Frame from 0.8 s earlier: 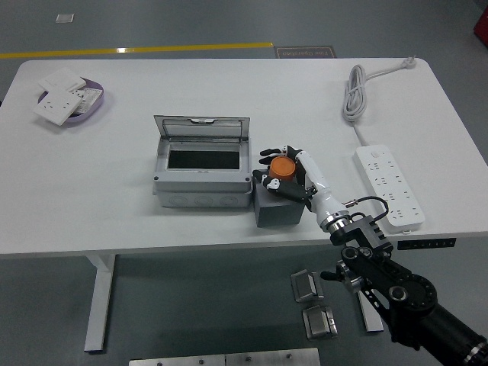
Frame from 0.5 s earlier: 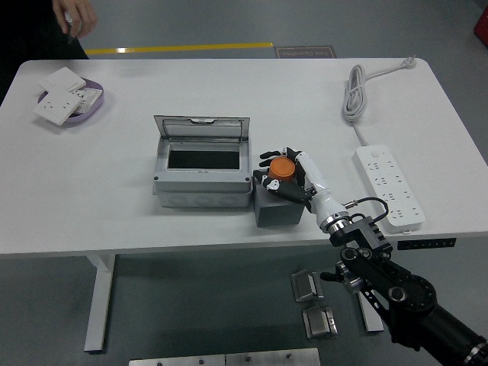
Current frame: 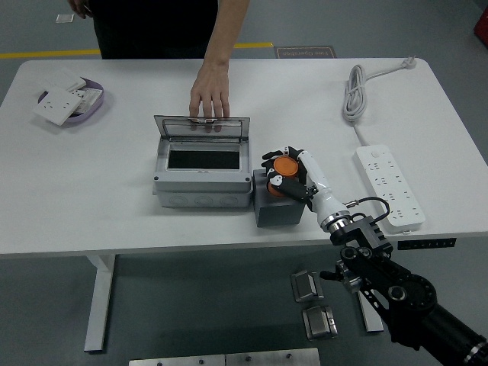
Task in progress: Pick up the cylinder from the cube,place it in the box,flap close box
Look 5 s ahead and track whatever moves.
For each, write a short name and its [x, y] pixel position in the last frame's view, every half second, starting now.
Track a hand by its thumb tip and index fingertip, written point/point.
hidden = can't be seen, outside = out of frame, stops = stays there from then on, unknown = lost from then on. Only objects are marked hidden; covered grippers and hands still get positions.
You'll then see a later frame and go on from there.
orange cylinder: [282, 175] [284, 168] [240, 154] [204, 145] [206, 149] [218, 160] [225, 164] [226, 164] hidden hidden hidden
white and black robot hand: [269, 172]/[263, 158] [272, 159]/[265, 147] [222, 156]/[216, 140] [182, 156]/[177, 135] [185, 160]/[178, 138] [187, 161]/[182, 130] [178, 165]/[176, 128] [162, 149]/[160, 107] [178, 128]/[179, 88] [197, 128]/[201, 91] [194, 142]/[195, 106]
human hand on the right: [193, 128]/[208, 131] [194, 114]/[204, 122] [192, 114]/[201, 123] [190, 115]/[197, 125] [188, 120]/[196, 129] [188, 122]/[191, 132] [189, 118]/[191, 129] [200, 145]/[206, 155] [219, 132]/[226, 141] [213, 107]/[218, 120] [194, 112]/[199, 133]
human hand on the left: [89, 11]/[84, 18] [120, 25]/[117, 34] [123, 23]/[120, 33] [125, 22]/[122, 32] [124, 24]/[121, 34] [126, 25]/[123, 36] [127, 26]/[125, 37] [127, 21]/[127, 31] [127, 23]/[128, 32] [126, 29]/[126, 39] [125, 30]/[125, 40]

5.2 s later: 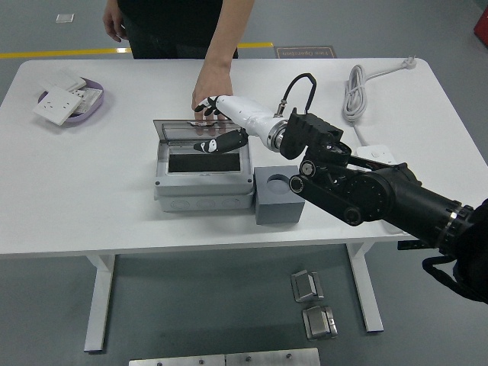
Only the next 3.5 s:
transparent hinged box flap: [201, 130] [201, 133] [202, 146] [204, 161] [203, 157] stops
white and black robot hand: [194, 146]/[195, 110] [197, 159]/[194, 119] [197, 172]/[193, 133] [203, 174]/[199, 135] [242, 138]/[246, 98] [315, 96]/[332, 60] [410, 75]/[432, 50] [457, 69]/[481, 49]
human hand on the right: [193, 110]/[199, 133] [191, 110]/[197, 124] [187, 106]/[198, 128] [181, 99]/[199, 132] outside outside outside outside
human hand on the left: [126, 30]/[126, 40] [121, 24]/[124, 29] [91, 12]/[93, 19] [47, 11]/[50, 20] outside outside outside outside

